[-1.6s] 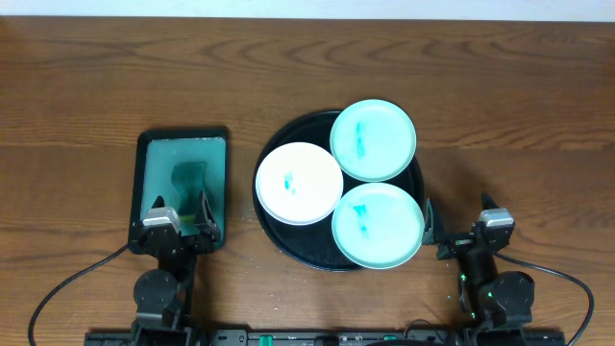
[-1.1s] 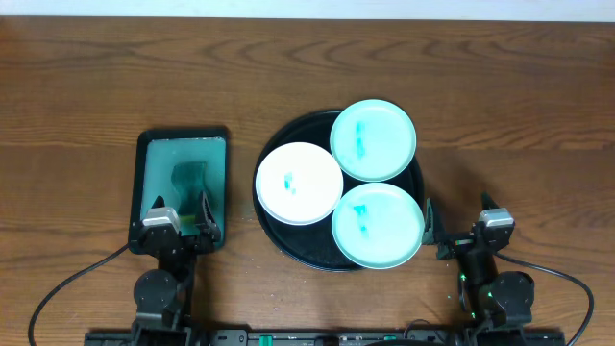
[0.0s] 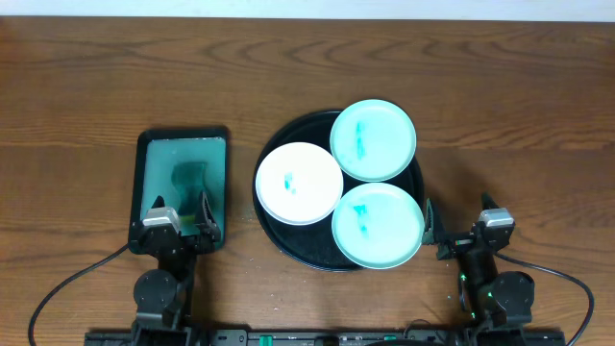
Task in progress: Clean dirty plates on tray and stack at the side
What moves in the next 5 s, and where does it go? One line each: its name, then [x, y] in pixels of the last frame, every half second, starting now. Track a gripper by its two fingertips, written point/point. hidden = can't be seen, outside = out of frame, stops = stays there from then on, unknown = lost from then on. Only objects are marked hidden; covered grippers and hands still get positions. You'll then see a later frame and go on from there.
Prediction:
robot's left gripper: [164, 200]/[201, 194] [164, 200]/[201, 194] [164, 200]/[201, 194] [164, 200]/[201, 194] [164, 200]/[201, 194] [197, 209]/[228, 203] [196, 174]/[229, 161] [186, 175]/[224, 160] stops
robot's right gripper: [431, 199]/[481, 194] [431, 199]/[481, 194] [431, 199]/[481, 194] [431, 199]/[481, 194] [432, 198]/[483, 194] [415, 206]/[459, 196] [409, 177]/[452, 174] [389, 152]/[434, 156] [366, 159]/[408, 159] [346, 160]/[380, 158] [332, 174]/[358, 174]

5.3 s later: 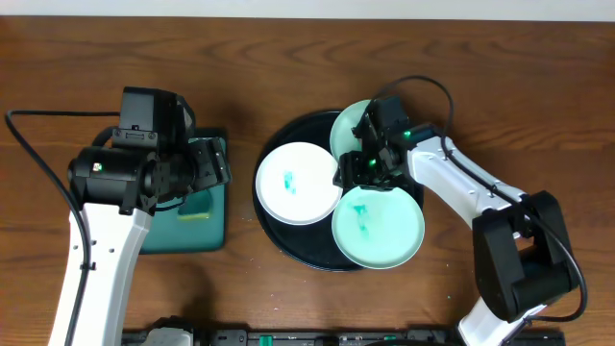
robot's left gripper: [186, 179]/[225, 164] [186, 179]/[225, 164] [186, 179]/[225, 164] [186, 179]/[225, 164] [186, 179]/[225, 164] [186, 179]/[225, 164] [186, 180]/[225, 165] [192, 179]/[219, 169] [176, 184]/[198, 176] [180, 192]/[202, 182] [190, 204]/[207, 195]
robot's right gripper: [334, 181]/[358, 184] [323, 174]/[345, 177] [315, 183]/[337, 186] [309, 175]/[332, 177] [330, 176]/[354, 177] [329, 178]/[352, 180] [331, 182]/[342, 183] [337, 183]/[337, 183] stops

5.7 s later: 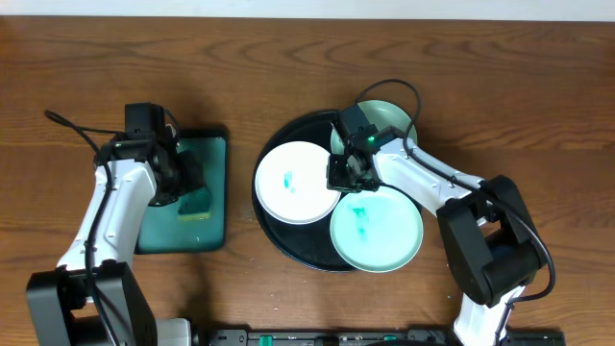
green and yellow sponge: [191, 190] [192, 188] [193, 186] [180, 169] [152, 134] [153, 134] [154, 134] [158, 142] [170, 165] [186, 187] [212, 197]
robot's left gripper: [180, 189]/[198, 179] [182, 198]/[200, 189] [191, 191]/[193, 189] [175, 161]/[178, 160] [151, 144]/[154, 144] [151, 144]/[154, 144] [152, 144]/[155, 143] [153, 145]/[156, 145] [179, 182]/[181, 181] [190, 203]/[192, 202] [204, 203]/[206, 202]

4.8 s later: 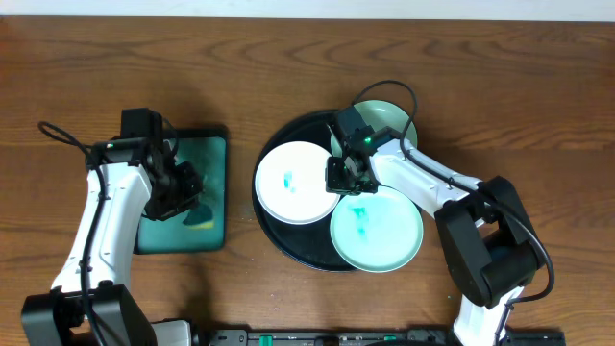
white plate: [298, 183] [293, 184] [289, 185] [289, 185] [289, 185] [289, 186] [288, 189] [287, 192] stops
mint green plate: [374, 141] [367, 140] [362, 138] [362, 138] [362, 138] [362, 138] [359, 138] [356, 136] stops
green and yellow sponge: [196, 200] [236, 193] [272, 188] [294, 186] [307, 184] [276, 181] [284, 188] [311, 197] [314, 186] [301, 175] [284, 175]
robot's left gripper: [193, 204]/[195, 202] [243, 196]/[245, 195] [266, 193]/[268, 193] [291, 188]/[293, 187] [303, 186]/[305, 185] [260, 184]/[262, 183] [270, 197]/[272, 197] [317, 200]/[319, 199] [308, 185]/[310, 185] [287, 171]/[289, 171] [268, 178]/[271, 178]
robot's right gripper: [337, 187]/[337, 187] [329, 186]/[329, 186] [328, 187]/[328, 187] [329, 188]/[329, 188] [330, 190]/[330, 190] [330, 193]/[330, 193] [329, 195]/[329, 195] stops

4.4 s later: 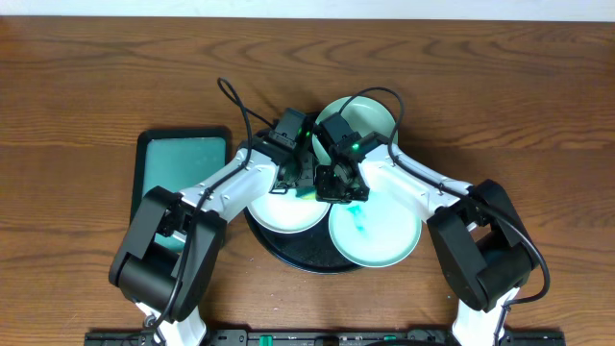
white plate: [287, 192] [287, 194] [286, 194] [286, 194] [286, 194] [286, 194] [286, 194] [284, 191] [283, 190] [300, 190] [306, 175]
green and yellow sponge: [306, 175] [283, 173] [286, 184] [232, 173] [177, 181] [176, 187] stops
robot's left gripper: [293, 174]/[296, 174] [267, 177]/[269, 177] [284, 187]/[286, 187] [219, 172]/[221, 171] [166, 183]/[169, 182] [163, 196]/[184, 186] [153, 174]/[188, 154] [156, 181]/[195, 162] [159, 182]/[198, 163] stops
robot's right gripper: [329, 198]/[329, 198] [329, 198]/[329, 198] [328, 199]/[328, 199] [328, 199]/[328, 199] [328, 198]/[328, 198] [328, 199]/[328, 199] [328, 199]/[328, 199] [325, 193]/[325, 193] [331, 205]/[331, 205] [340, 186]/[340, 186] [352, 190]/[352, 190]

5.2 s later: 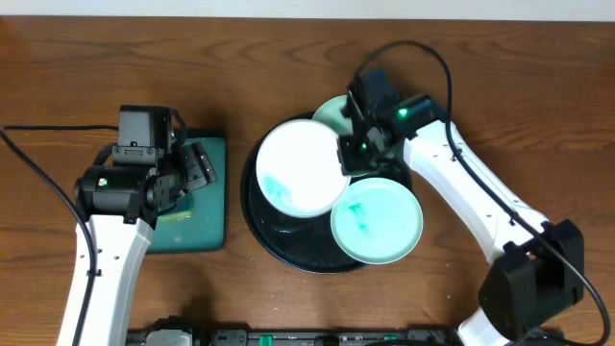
white plate: [304, 168] [326, 156] [323, 155] [319, 154] [315, 155] [311, 154] [308, 155] [376, 119] [469, 112] [505, 139] [505, 140]
robot's right gripper: [348, 164]/[348, 164] [362, 142]/[362, 142] [341, 137]/[341, 137] [337, 134]/[337, 134] [335, 141]/[335, 141] [337, 142]/[337, 142] [334, 152]/[334, 152] [419, 112]/[419, 112] [531, 133]/[531, 133] [538, 157]/[548, 168] [525, 116]/[550, 138]

